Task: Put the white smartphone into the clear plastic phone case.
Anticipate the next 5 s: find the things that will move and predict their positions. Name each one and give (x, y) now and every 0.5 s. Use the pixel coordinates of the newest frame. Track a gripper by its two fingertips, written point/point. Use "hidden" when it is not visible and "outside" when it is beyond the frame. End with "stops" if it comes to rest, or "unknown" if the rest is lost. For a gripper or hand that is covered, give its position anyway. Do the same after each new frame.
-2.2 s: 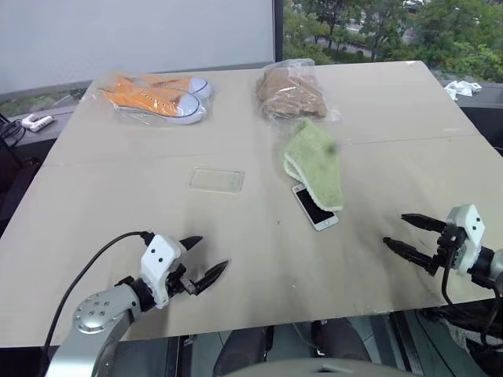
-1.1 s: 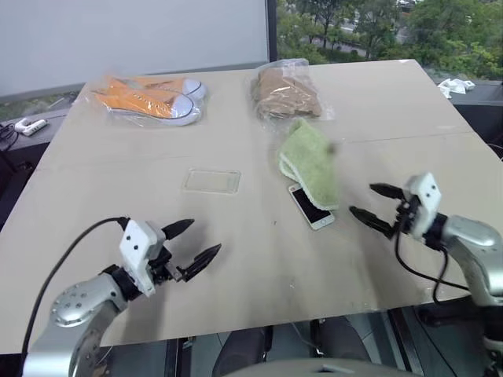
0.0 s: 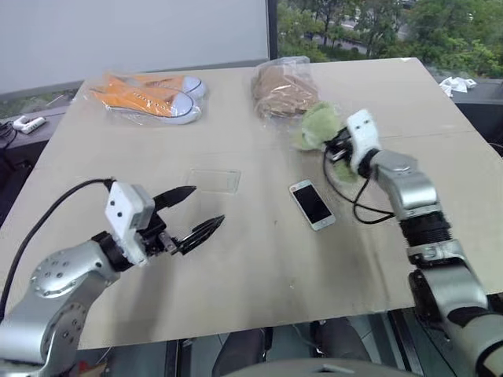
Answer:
green towel: (327, 138) (416, 125) (410, 141) (407, 148) (408, 152) stops
clear plastic phone case: (215, 180) (215, 180) (215, 180) (215, 180) (215, 180) (213, 181) (211, 184) (238, 210) (267, 241) (268, 248) (266, 249)
left gripper: (196, 187)/(225, 215) (228, 169)/(254, 201) (228, 169)/(255, 199) (218, 169)/(241, 198) (207, 170)/(226, 198) (211, 177)/(222, 198) (216, 190)/(219, 199) (245, 222)/(246, 225) (274, 254)/(275, 257) (256, 252)/(260, 263) (221, 237)/(231, 260)
right gripper: (327, 141)/(324, 145) (409, 125)/(406, 128) (433, 108)/(410, 115) (401, 133)/(379, 151) (356, 171)/(343, 201) (348, 183)/(335, 217) (348, 183)/(333, 218) (354, 199)/(343, 236) (366, 222)/(360, 264) (361, 220)/(352, 258) (347, 208)/(328, 238)

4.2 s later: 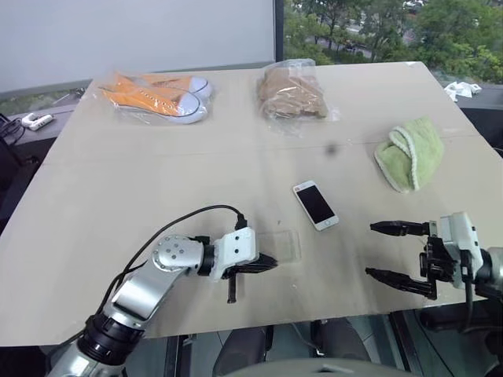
white smartphone: (314, 205) (314, 205) (314, 205) (314, 205) (314, 205) (311, 210) (293, 230) (282, 245) (281, 247) (277, 249) (273, 247)
left gripper: (277, 262)/(277, 265) (242, 246)/(248, 262) (207, 231)/(219, 259) (198, 216)/(213, 251) (205, 206)/(221, 242) (210, 207)/(225, 238) (225, 217)/(232, 233) (240, 229)/(241, 233) (246, 237)/(247, 240) (252, 244)/(253, 247) (255, 251)/(255, 254)
right gripper: (370, 226)/(365, 270) (355, 215)/(342, 250) (341, 204)/(319, 230) (333, 205)/(307, 223) (331, 210)/(306, 225) (329, 211)/(310, 229) (309, 220)/(303, 248) (295, 229)/(296, 262) (292, 230)/(297, 262) (288, 229)/(295, 261) (284, 229)/(290, 260)

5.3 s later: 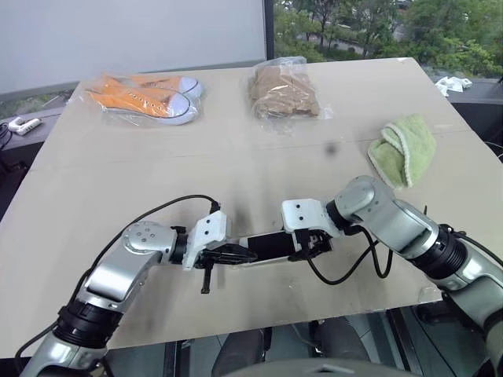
clear plastic phone case: (265, 249) (265, 249) (265, 249) (265, 249) (265, 249) (265, 249) (265, 249) (267, 249) (275, 246) (284, 241) (294, 236)
white smartphone: (271, 247) (271, 247) (270, 247) (271, 247) (272, 247) (272, 247) (273, 247) (275, 247) (280, 244) (287, 239) (294, 234)
left gripper: (257, 254)/(257, 258) (258, 253)/(258, 256) (258, 251)/(258, 254) (261, 252)/(261, 255) (263, 253)/(263, 256) (263, 252)/(263, 255) (230, 251)/(230, 254) (224, 252)/(225, 255) (240, 249)/(241, 252) (251, 244)/(252, 247) (263, 240)/(263, 243)
right gripper: (283, 229)/(288, 259) (282, 230)/(287, 259) (282, 230)/(286, 258) (289, 228)/(293, 256) (301, 224)/(304, 252) (313, 225)/(314, 244) (311, 233)/(311, 237) (308, 234)/(308, 238) (312, 231)/(312, 234) (317, 226)/(317, 230) (322, 221)/(322, 225)

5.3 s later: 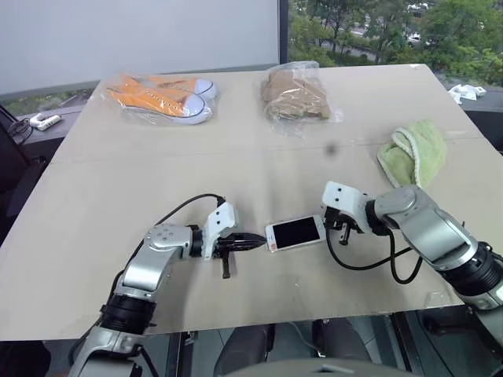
left gripper: (266, 239)/(266, 241) (260, 231)/(260, 234) (263, 221)/(264, 225) (288, 236)/(288, 240) (287, 236)/(287, 239) (286, 236)/(286, 239) (284, 238)/(284, 241) (282, 238)/(282, 241) (283, 239)/(283, 242) (281, 237)/(281, 240) (274, 227)/(274, 230)
right gripper: (323, 220)/(323, 224) (325, 221)/(326, 225) (343, 199)/(343, 202) (325, 208)/(324, 211) (318, 219)/(318, 222) (319, 221)/(318, 224) (319, 224)/(319, 227) (320, 237)/(320, 241) (322, 240)/(322, 243) (326, 235)/(326, 239) (351, 225)/(350, 229)

